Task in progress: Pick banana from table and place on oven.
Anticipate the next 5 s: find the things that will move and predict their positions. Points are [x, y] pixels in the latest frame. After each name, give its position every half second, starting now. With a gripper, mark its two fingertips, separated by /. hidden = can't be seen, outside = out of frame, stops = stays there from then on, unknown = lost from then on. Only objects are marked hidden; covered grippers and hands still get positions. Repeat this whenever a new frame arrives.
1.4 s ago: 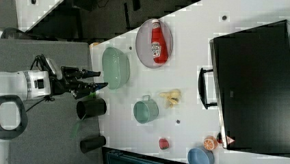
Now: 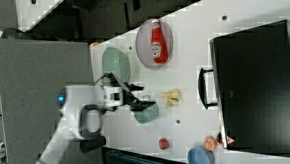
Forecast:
peeled toy banana: [171, 97] [171, 97] [171, 97] [169, 96] [152, 95] [118, 95] [105, 94] [156, 95] [208, 95] [249, 95] [249, 95]
black robot gripper: [144, 88]/[155, 103] [160, 92]/[171, 106] [164, 91]/[173, 101] [166, 91]/[173, 98] [150, 92]/[155, 97] [116, 90]/[122, 96] [101, 88]/[108, 95] [149, 88]/[158, 98] [197, 87]/[207, 101] [225, 82]/[242, 101] [166, 80]/[182, 100]

